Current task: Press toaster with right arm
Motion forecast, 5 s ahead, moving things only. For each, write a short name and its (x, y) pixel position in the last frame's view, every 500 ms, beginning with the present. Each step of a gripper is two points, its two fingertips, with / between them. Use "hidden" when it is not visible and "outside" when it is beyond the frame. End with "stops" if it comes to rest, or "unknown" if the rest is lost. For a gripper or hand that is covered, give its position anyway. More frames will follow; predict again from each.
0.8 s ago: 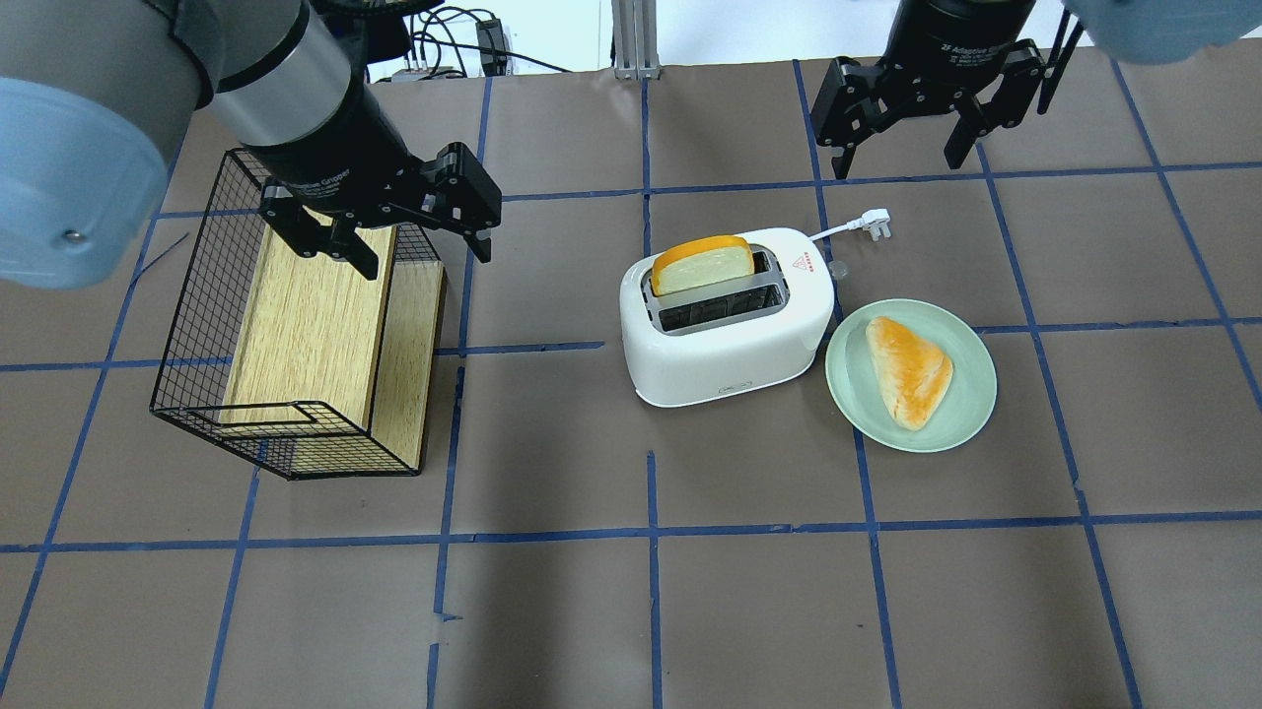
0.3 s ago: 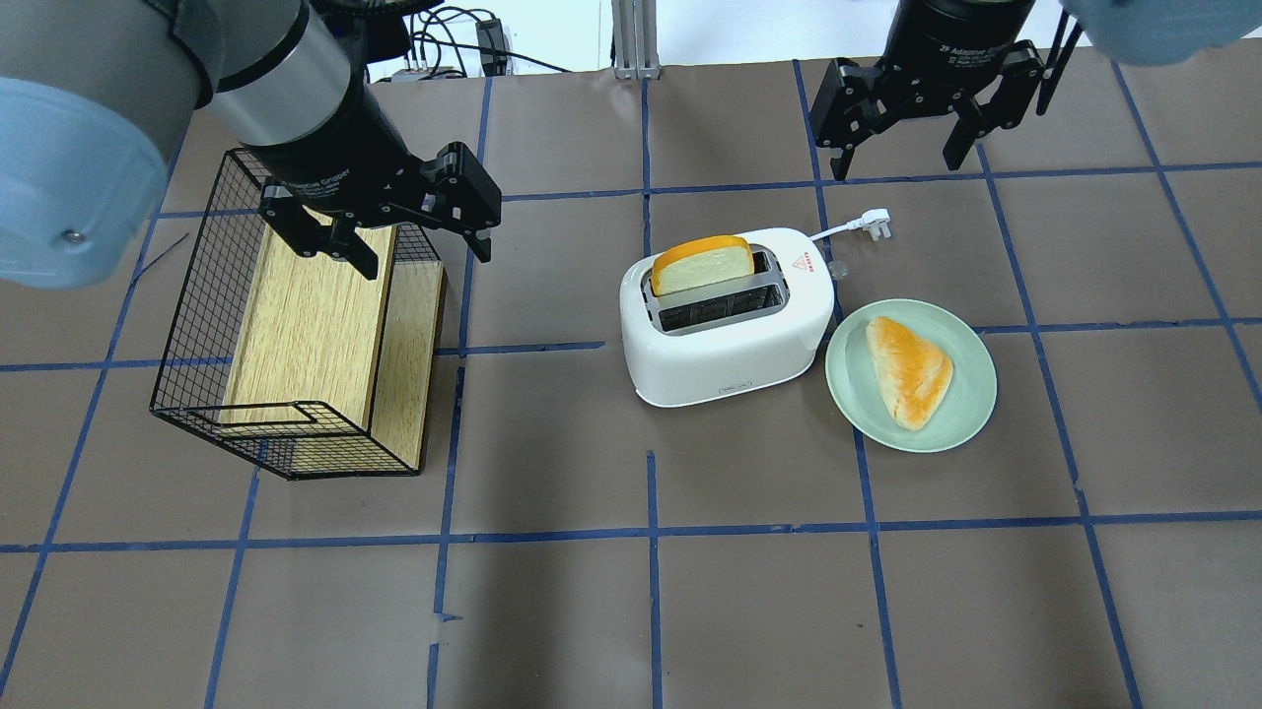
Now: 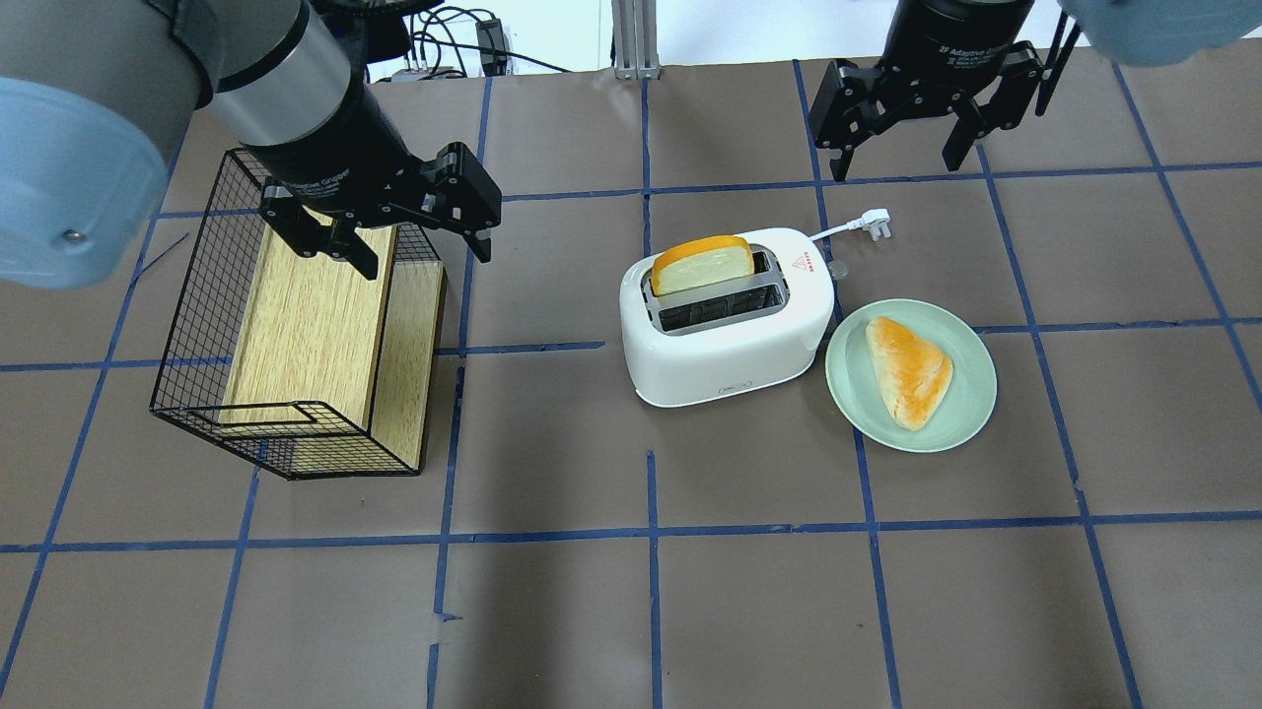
right gripper: (840, 175)/(952, 165) (836, 181)/(949, 169) (860, 179)/(928, 170) (883, 148)/(892, 152) (867, 182)/(874, 184) (874, 222)/(880, 225) (877, 253)/(881, 257) (869, 261)/(872, 265) (861, 271)/(865, 275) (855, 274)/(859, 280) (851, 281)/(855, 285)

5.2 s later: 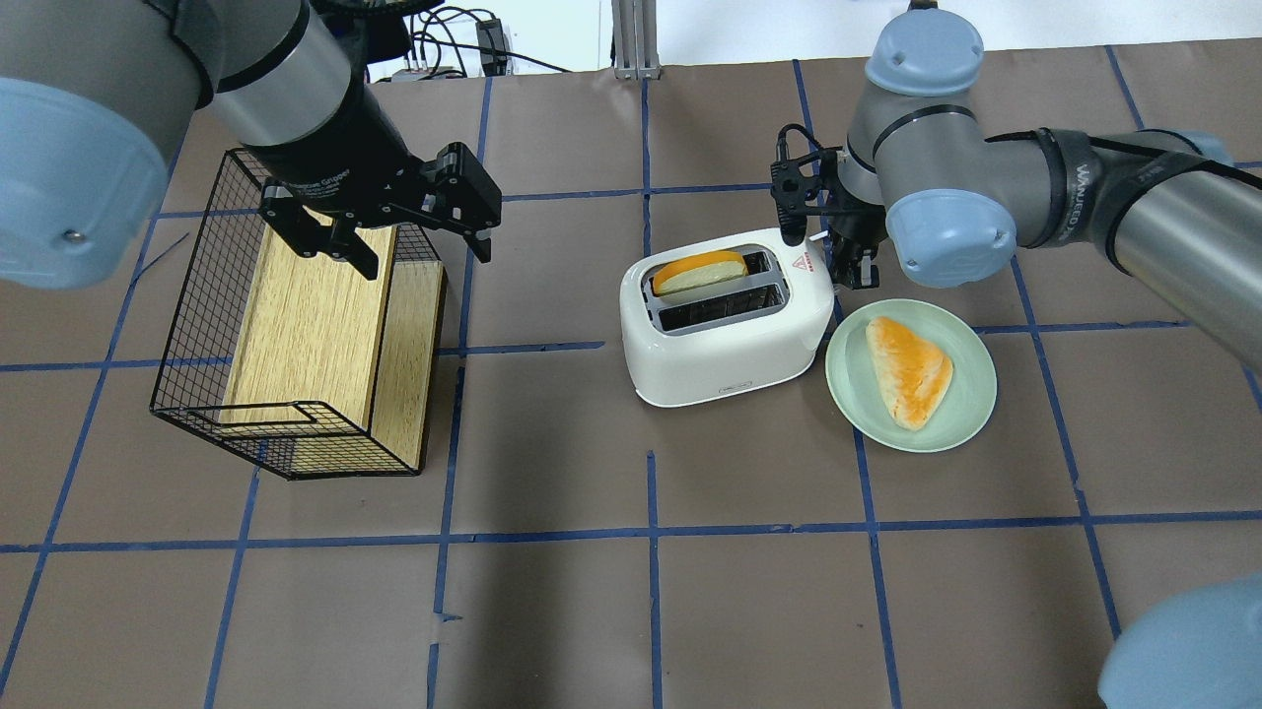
right gripper: (850, 284)/(854, 288) (848, 289)/(852, 295) (848, 288)/(852, 294) (854, 276)/(858, 282) (865, 240)/(871, 245) (885, 195)/(893, 198) (896, 173)/(916, 174) (868, 192)/(940, 184) (853, 185)/(967, 179) stops

